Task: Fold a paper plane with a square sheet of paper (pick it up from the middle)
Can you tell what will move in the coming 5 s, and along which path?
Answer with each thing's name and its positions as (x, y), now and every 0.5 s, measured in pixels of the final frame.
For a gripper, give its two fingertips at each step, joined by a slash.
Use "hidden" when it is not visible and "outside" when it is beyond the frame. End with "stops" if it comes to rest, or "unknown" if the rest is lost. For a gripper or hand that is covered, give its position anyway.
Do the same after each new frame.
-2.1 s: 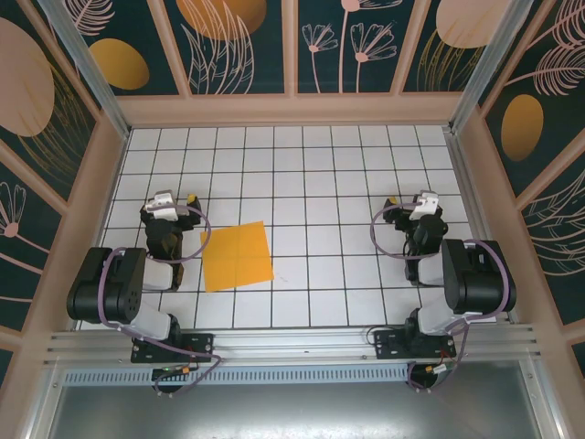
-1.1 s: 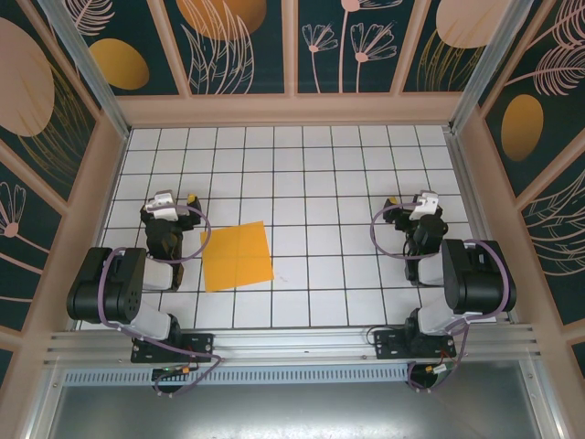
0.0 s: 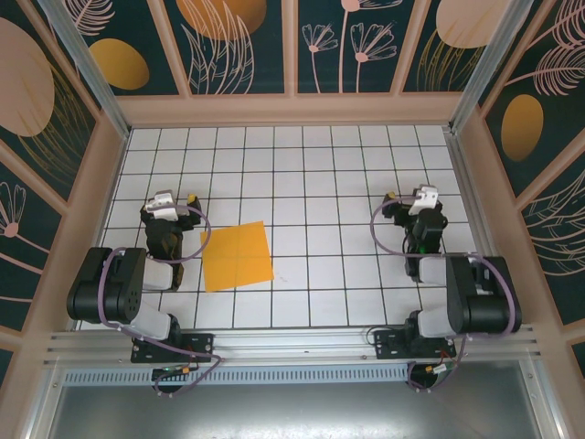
orange square paper sheet: (236, 256) (236, 256) (236, 256) (236, 256) (255, 247) (276, 240) (289, 237) (300, 234) stops
robot's left gripper: (157, 201)/(189, 196) (156, 202)/(189, 197) (139, 197)/(168, 182) (162, 222)/(181, 203) (173, 227)/(192, 210) (200, 231)/(218, 218) (221, 236)/(240, 226) (227, 231)/(248, 223) (227, 223)/(249, 214) (232, 225)/(253, 217) (231, 224)/(253, 216)
robot's right gripper: (393, 193)/(424, 197) (368, 184)/(388, 197) (295, 212)/(315, 218) (234, 239)/(250, 239) (236, 244)/(251, 244) (285, 223)/(301, 222) (294, 222)/(310, 226) (296, 218)/(317, 221) (289, 229)/(316, 232) stops

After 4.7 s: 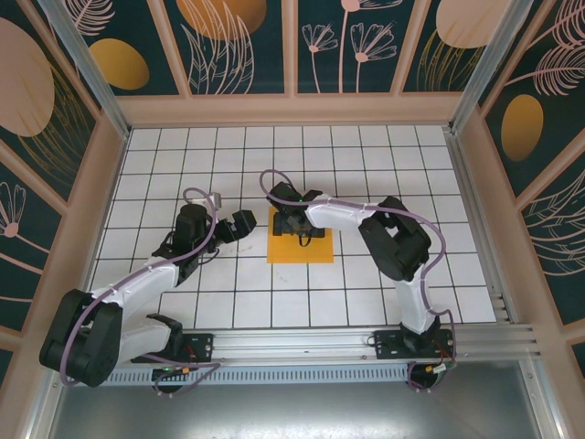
orange square paper sheet: (300, 234) (300, 234) (300, 234) (300, 234) (299, 233) (290, 226) (287, 225) (292, 231) stops
robot's right gripper: (284, 229)/(314, 229) (287, 230)/(314, 230) (287, 230)/(313, 230) (290, 229)/(311, 229) (295, 229)/(305, 230) (284, 209)/(292, 212) (287, 220)/(295, 225) (294, 223)/(308, 231) (301, 225)/(315, 231) stops

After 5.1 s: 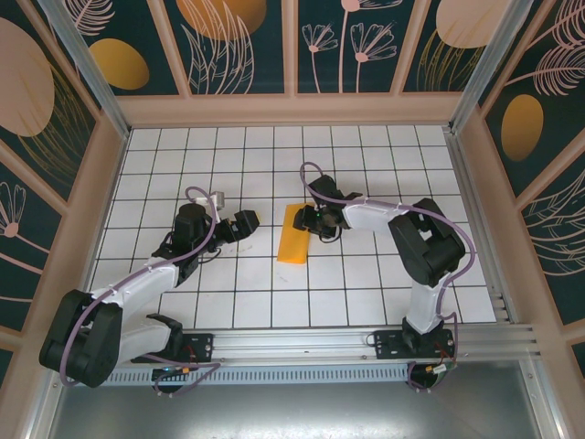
robot's left gripper: (239, 224)/(258, 217) (258, 223)/(261, 221) (282, 220)/(283, 220) (287, 227)/(287, 227) stops
robot's right gripper: (299, 226)/(314, 231) (299, 226)/(314, 231) (299, 227)/(314, 231) (299, 227)/(315, 231) (299, 227)/(314, 231) (301, 210)/(313, 214) (296, 224)/(296, 224) (305, 238)/(305, 238) (303, 236)/(304, 236) (306, 247)/(306, 248) (301, 244)/(301, 245)

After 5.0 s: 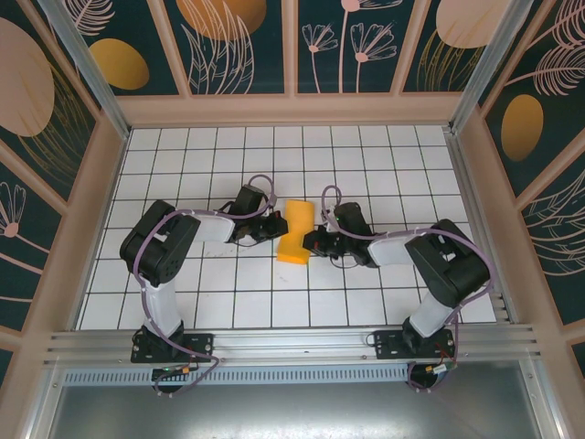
robot's right gripper: (301, 244)/(301, 244) (303, 252)/(304, 253) (300, 260)/(301, 260) (301, 260)/(301, 260) (304, 240)/(305, 240) (307, 226)/(307, 226) (309, 228)/(309, 228) (308, 220)/(308, 221) (308, 201)/(308, 202) (310, 213)/(311, 213) (311, 205)/(312, 205)

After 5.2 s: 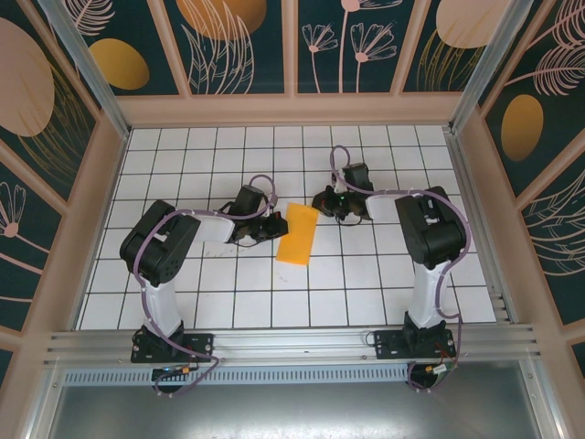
robot's right gripper: (312, 205)/(312, 206) (312, 207)/(313, 207) (313, 207)/(313, 208) (314, 207)/(314, 207) (305, 220)/(306, 220) (308, 234)/(308, 234) (298, 247)/(299, 247) (300, 257)/(301, 257) (301, 263)/(302, 263) (311, 219)/(311, 219) (315, 210)/(316, 210)

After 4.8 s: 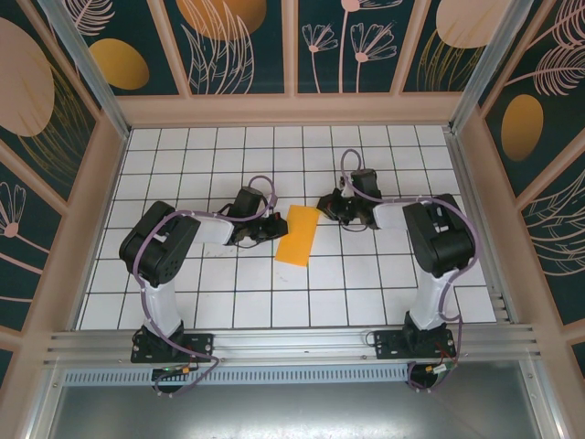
robot's left gripper: (287, 232)/(288, 232) (287, 232)/(288, 232) (284, 240)/(284, 240) (272, 233)/(280, 230) (264, 234)/(275, 229) (266, 238)/(277, 233) (272, 245)/(283, 239) (279, 246)/(287, 242) (285, 239)/(285, 239) stops
robot's right gripper: (316, 207)/(316, 207) (316, 209)/(316, 210) (317, 200)/(319, 202) (309, 238)/(314, 241) (303, 242)/(308, 245) (304, 248)/(308, 251) (305, 248)/(309, 250) (305, 247)/(309, 250) (303, 245)/(310, 249) (291, 250)/(301, 249) (265, 270)/(276, 261)

